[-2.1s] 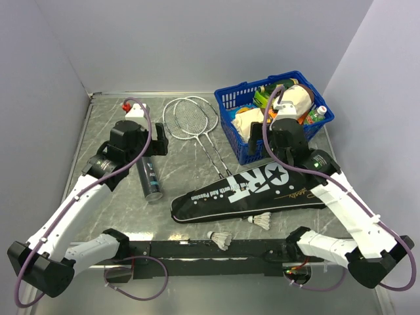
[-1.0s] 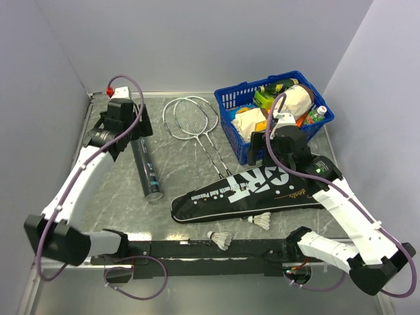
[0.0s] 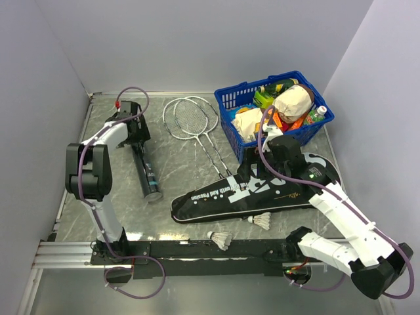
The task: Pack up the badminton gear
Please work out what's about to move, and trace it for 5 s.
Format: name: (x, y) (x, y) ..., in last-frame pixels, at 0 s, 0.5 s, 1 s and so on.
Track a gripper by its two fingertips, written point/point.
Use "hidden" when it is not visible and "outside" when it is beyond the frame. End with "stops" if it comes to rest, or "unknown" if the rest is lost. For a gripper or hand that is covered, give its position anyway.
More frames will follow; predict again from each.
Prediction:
black shuttlecock tube: (143, 159) (143, 159) (143, 159) (144, 159) (148, 158) (162, 182) (168, 196) (172, 204) stops
clear plastic tube lid: hidden hidden hidden hidden hidden (205, 146) (215, 169) (220, 182) (221, 186) stops
robot's left gripper: (124, 146)/(144, 140) (127, 141)/(147, 136) (128, 142)/(143, 138) (130, 142)/(143, 138) (149, 125)/(164, 127) (182, 154)/(192, 165) (195, 178)/(201, 193) (200, 190)/(203, 206) stops
robot's right gripper: (238, 170)/(259, 167) (234, 174)/(254, 170) (231, 176)/(250, 172) (230, 176)/(249, 173) (234, 178)/(253, 175) (243, 186)/(262, 180) (239, 194)/(253, 185) (226, 183)/(232, 178) (221, 185)/(224, 182) (216, 186)/(219, 184) (215, 187)/(216, 186)

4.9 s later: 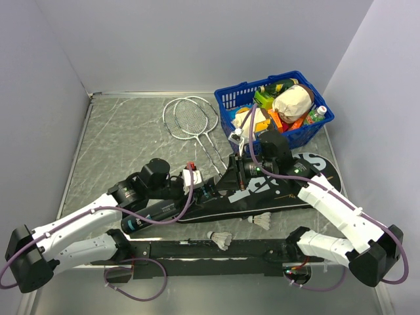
clear plastic tube lid: (221, 186) (222, 186) (223, 187) (229, 182) (237, 175) (269, 181) (290, 183) (293, 183) hidden hidden hidden
robot's right gripper: (215, 188)/(216, 186) (215, 188)/(215, 188) (218, 190)/(218, 190) (225, 184)/(225, 184) (233, 170)/(233, 170) (272, 176)/(272, 176) (289, 177)/(289, 177) (284, 172)/(290, 178) (262, 181)/(271, 185) (262, 203)/(272, 207) (264, 214)/(275, 219)

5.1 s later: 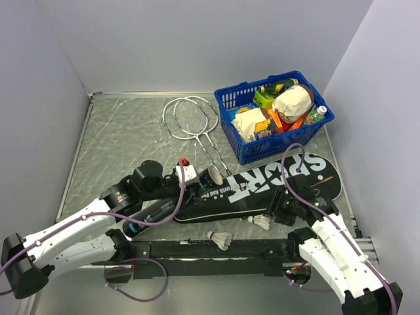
black shuttlecock tube: (171, 202) (172, 203) (172, 204) (173, 205) (175, 209) stops
white feather shuttlecock: (261, 220) (261, 215) (261, 209) (262, 204) (253, 192) (236, 192) (221, 194) (214, 197) stops
robot's left gripper: (196, 182)/(202, 199) (196, 182)/(202, 199) (196, 182)/(202, 199) (199, 186)/(204, 203) (204, 194)/(207, 211) (205, 195)/(207, 213) stops
robot's right gripper: (264, 215)/(275, 220) (259, 220)/(267, 224) (262, 217)/(262, 217) (261, 200)/(261, 200) (253, 188)/(253, 188) (237, 191)/(237, 191) (219, 194)/(219, 194) (208, 202)/(208, 202) (210, 200)/(215, 198) (225, 195)/(231, 192) (225, 194)/(226, 194)

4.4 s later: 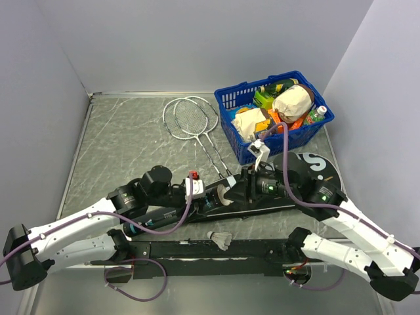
black shuttlecock tube: (175, 212) (174, 212) (174, 213) (174, 213) (173, 211) (170, 207) (167, 203) stops
robot's left gripper: (204, 198)/(206, 215) (204, 198)/(206, 215) (204, 198)/(206, 215) (203, 199)/(205, 217) (204, 198)/(206, 216) (197, 189)/(204, 204) (191, 181)/(200, 195) stops
robot's right gripper: (224, 195)/(230, 192) (226, 194)/(228, 193) (213, 201)/(213, 201) (208, 203)/(208, 203) (224, 197)/(230, 194) (239, 212)/(247, 211) (232, 229)/(241, 230) (223, 231)/(232, 234) (217, 235)/(227, 239) (217, 233)/(226, 238) (216, 229)/(224, 233)

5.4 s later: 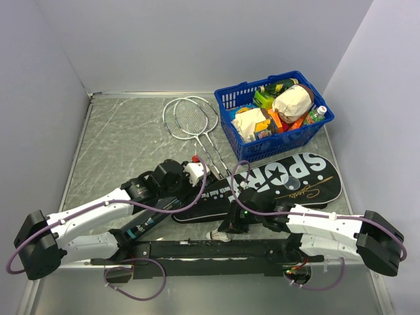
black shuttlecock tube: (167, 203) (169, 205) (172, 207) (175, 210) (176, 212) (176, 214) stops
white feather shuttlecock: (219, 235) (220, 230) (235, 208) (243, 194) (237, 194) (227, 198) (217, 201) (216, 204) (224, 200) (222, 201) (220, 202)
robot's left gripper: (192, 182)/(201, 196) (194, 184)/(202, 198) (199, 188)/(205, 204) (204, 196)/(207, 213) (206, 199)/(208, 216) (205, 201)/(207, 219) stops
robot's right gripper: (218, 230)/(219, 230) (220, 227)/(220, 227) (232, 206)/(232, 206) (247, 191)/(247, 191) (238, 190)/(238, 190) (225, 198)/(225, 198) (213, 203)/(213, 203) (210, 205)/(213, 203) (230, 194)/(236, 192) (233, 193)/(239, 192) (232, 196)/(232, 196)

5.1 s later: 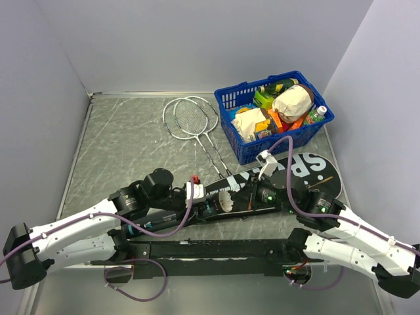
clear plastic tube lid: hidden hidden (293, 183) hidden hidden (293, 183) (293, 183) (292, 184) (290, 185) (284, 186) (261, 191)
white feather shuttlecock: (220, 202) (219, 202) (213, 203) (214, 203) (214, 200) stops
robot's right gripper: (231, 197)/(231, 197) (221, 199)/(221, 199) (208, 205)/(208, 205) (217, 197)/(222, 196) (260, 176)/(274, 181) (278, 178)/(290, 184) (282, 181)/(292, 185) (281, 182)/(288, 185) (283, 183)/(283, 183) (277, 179)/(277, 179) (257, 178)/(257, 178)

